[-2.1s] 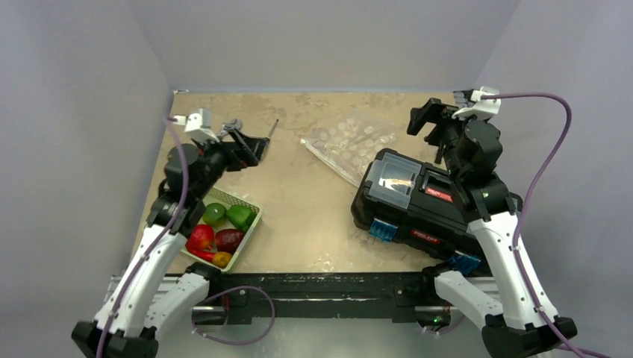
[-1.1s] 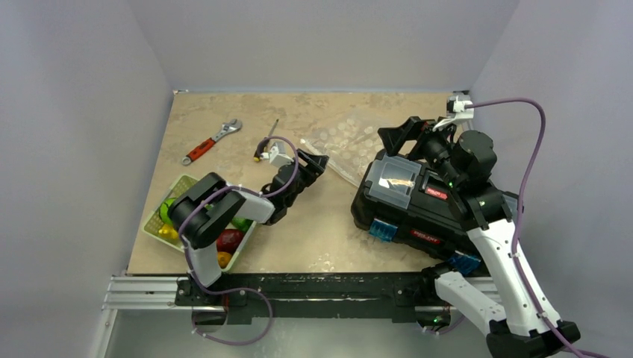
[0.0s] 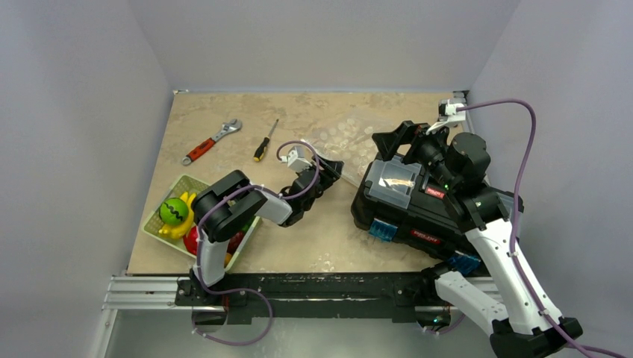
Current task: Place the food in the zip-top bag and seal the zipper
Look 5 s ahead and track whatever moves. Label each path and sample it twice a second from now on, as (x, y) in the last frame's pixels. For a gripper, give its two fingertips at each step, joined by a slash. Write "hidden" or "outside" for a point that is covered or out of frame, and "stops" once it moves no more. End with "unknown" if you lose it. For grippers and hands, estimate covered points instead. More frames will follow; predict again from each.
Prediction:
clear zip-top bag: (351, 146) (351, 145) (351, 144) (350, 143) (334, 148) (312, 159) (299, 180) (304, 180) (308, 182) (305, 183) (296, 182)
robot's left gripper: (331, 169)/(341, 162) (330, 167)/(339, 162) (334, 162)/(341, 157) (335, 161)/(340, 156) (331, 155)/(332, 155) (301, 157)/(301, 156) (286, 181)/(287, 180) (289, 184)/(290, 183) (291, 185)/(291, 184) (272, 192)/(286, 175) (239, 187)/(262, 176)
robot's right gripper: (373, 134)/(402, 131) (373, 135)/(401, 132) (372, 136)/(400, 132) (372, 135)/(400, 132) (368, 138)/(395, 139) (327, 161)/(354, 152) (300, 189)/(314, 179) (290, 203)/(301, 194) (294, 205)/(303, 198) (299, 204)/(300, 203) (295, 196)/(296, 195)

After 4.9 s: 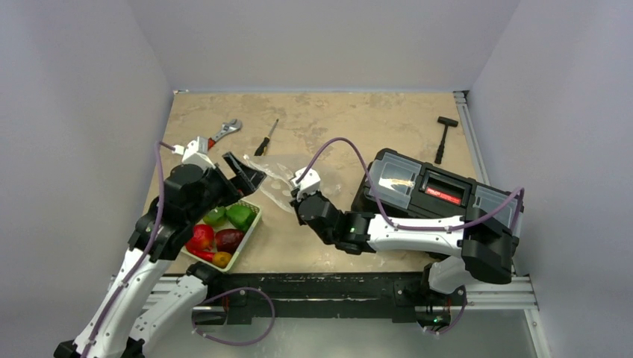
robot's left gripper: (241, 185)/(264, 174) (261, 206)/(278, 193) (270, 198)/(277, 190) (278, 192)/(279, 192) (280, 196)/(281, 195) (269, 203)/(270, 202) (266, 204)/(279, 197) (256, 204)/(280, 195) (206, 226)/(237, 212) (196, 216)/(224, 200) (203, 221)/(227, 204)
robot's right gripper: (294, 198)/(296, 197) (292, 194)/(294, 193) (293, 195)/(295, 194) (292, 192)/(297, 189) (291, 178)/(294, 176) (312, 154)/(313, 154) (309, 154)/(310, 153) (307, 158)/(309, 157) (307, 164)/(309, 163) stops

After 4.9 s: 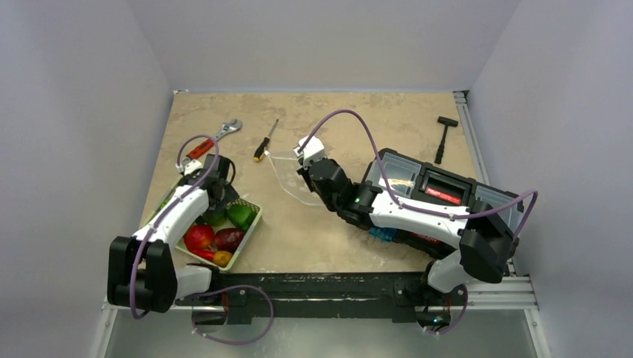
green-yellow mango: (215, 214) (217, 212) (228, 198) (253, 179) (288, 186) (296, 199) hidden hidden (302, 171) stops
robot's left gripper: (202, 220)/(226, 202) (210, 218)/(224, 205) (207, 208)/(222, 194) (259, 177)/(268, 174) (280, 182)/(289, 179) (276, 188)/(291, 182) (262, 185)/(281, 183) (179, 207)/(212, 191) (162, 220)/(185, 194) (167, 230)/(183, 202) (166, 226)/(176, 202)

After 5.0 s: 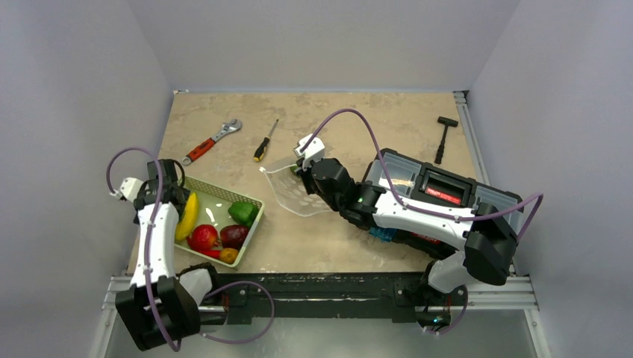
small striped watermelon: hidden (192, 189) (243, 188) (270, 187) hidden hidden hidden hidden hidden hidden hidden
red pomegranate: (204, 237) (204, 237) (204, 237) (204, 237) (204, 237) (204, 237) (204, 237) (204, 237) (205, 232) (207, 216) (253, 193)
robot's left gripper: (167, 227)/(178, 203) (190, 202)/(204, 182) (256, 191)/(266, 187) (269, 196)/(281, 190) (268, 199)/(283, 192) (224, 198)/(251, 194) (205, 244)/(232, 223) (195, 240)/(217, 217) (198, 244)/(218, 225) (197, 226)/(213, 208) (255, 187)/(264, 183)

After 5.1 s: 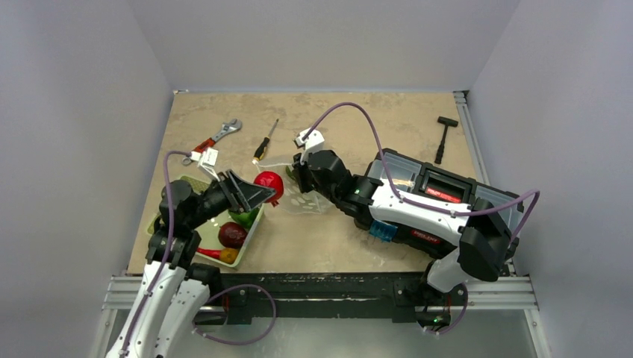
green-yellow mango: (297, 174) (295, 175) (291, 178) (287, 179) (294, 175) (301, 172) (293, 188) (281, 190) (283, 188) (296, 182) (296, 180)
small striped watermelon: hidden (316, 192) (313, 194) (306, 194) (316, 191) (326, 189) (320, 195) (303, 200) (309, 205) (328, 197) (325, 198)
red pomegranate: (268, 187) (287, 195) (293, 198) (288, 190) (297, 186) (305, 183) (293, 194) (281, 194) (288, 195) (304, 192) (304, 191)
robot's left gripper: (265, 190)/(274, 189) (282, 199)/(293, 197) (284, 203)/(301, 202) (254, 196)/(272, 196) (266, 202)/(282, 198) (282, 182)/(283, 182) (285, 179)/(286, 178) (281, 186)/(281, 186) (279, 175)/(280, 175) (284, 171)/(284, 170) (281, 180)/(282, 180)
robot's right gripper: (293, 171)/(294, 171) (290, 170)/(291, 169) (289, 165)/(291, 164) (296, 161)/(298, 160) (296, 163)/(297, 162) (311, 154)/(313, 153) (309, 169)/(310, 168) (298, 165)/(300, 164) (305, 152)/(307, 151) (310, 165)/(312, 164) (304, 163)/(306, 162)

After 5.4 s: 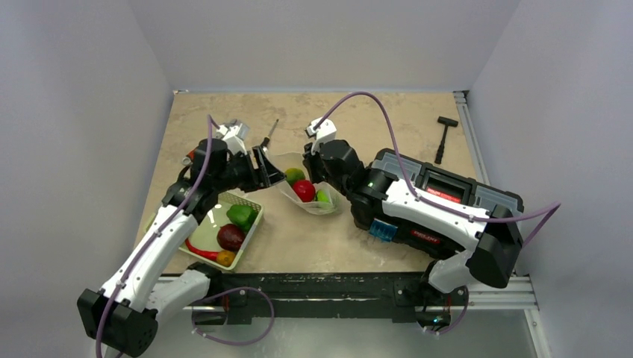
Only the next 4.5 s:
green bell pepper: (241, 216) (241, 216) (241, 216) (241, 215) (243, 215) (243, 213) (242, 214) (236, 197) (288, 178) (294, 188)
robot's left gripper: (271, 179)/(285, 176) (234, 198)/(257, 198) (215, 223)/(241, 209) (231, 218)/(251, 197) (236, 220)/(247, 201) (237, 224)/(248, 205) (234, 226)/(245, 208) (225, 205)/(238, 189) (285, 185)/(292, 186) (291, 196)/(300, 186)

